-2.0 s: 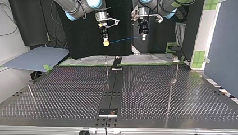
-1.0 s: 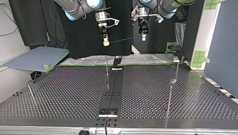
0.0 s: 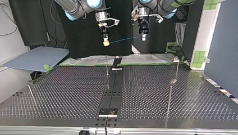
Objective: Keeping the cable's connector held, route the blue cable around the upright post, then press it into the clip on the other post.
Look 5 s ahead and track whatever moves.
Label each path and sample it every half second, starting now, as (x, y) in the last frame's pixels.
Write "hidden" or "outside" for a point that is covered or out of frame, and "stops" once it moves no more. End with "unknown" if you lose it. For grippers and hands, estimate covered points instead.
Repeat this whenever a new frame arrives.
blue cable with connector: (138, 37) (138, 37) (138, 37) (138, 37) (138, 37) (139, 36) (140, 36) (138, 36) (140, 38) (142, 44) (145, 52)
robot's left gripper: (143, 39) (143, 39) (143, 39) (143, 39) (143, 39) (145, 38) (145, 37) (145, 38) (148, 40) (152, 47) (157, 57)
robot's right gripper: (106, 43) (106, 43) (106, 43) (106, 43) (106, 41) (106, 40) (106, 40) (103, 39) (104, 46) (105, 54) (108, 58)

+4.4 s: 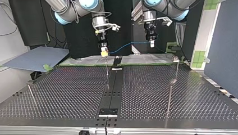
blue cable with connector: (141, 43) (144, 51) (148, 59) (151, 67) (155, 74) (158, 80) (163, 88) (165, 95) (164, 98) (161, 96) (160, 96)
robot's left gripper: (151, 45) (156, 55) (163, 63) (169, 71) (177, 80) (184, 87) (195, 94) (205, 105) (199, 110) (190, 106) (187, 104)
robot's right gripper: (105, 53) (107, 57) (110, 64) (114, 70) (116, 77) (116, 87) (115, 92) (118, 96) (122, 97) (123, 94) (124, 89)

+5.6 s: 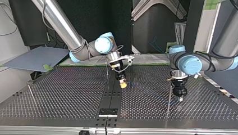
blue cable with connector: (155, 94) (153, 93) (151, 92) (149, 89) (149, 87) (148, 85) (148, 84) (147, 83) (145, 83) (144, 83) (142, 82)
robot's right gripper: (124, 84) (125, 80) (125, 76) (123, 70) (122, 61) (120, 53) (118, 48) (111, 46) (105, 45) (101, 45) (95, 43)

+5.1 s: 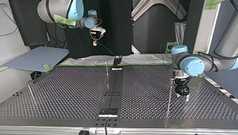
robot's left gripper: (183, 98) (183, 98) (181, 98) (179, 97) (181, 97) (182, 94) (181, 94) (182, 92) (181, 91) (179, 90) (182, 86)
robot's right gripper: (95, 43) (95, 44) (93, 46) (93, 46) (90, 47) stops

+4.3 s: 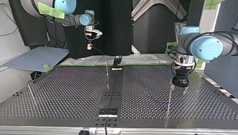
robot's left gripper: (179, 91) (180, 88) (184, 84) (180, 82) (169, 80) (174, 82) (188, 91) (189, 86) (180, 85) (175, 84) (176, 84)

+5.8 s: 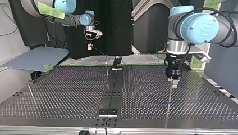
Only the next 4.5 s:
robot's left gripper: (173, 83) (161, 81) (156, 82) (150, 84) (145, 82) (147, 84) (144, 84) (140, 82) (140, 82) (146, 86)

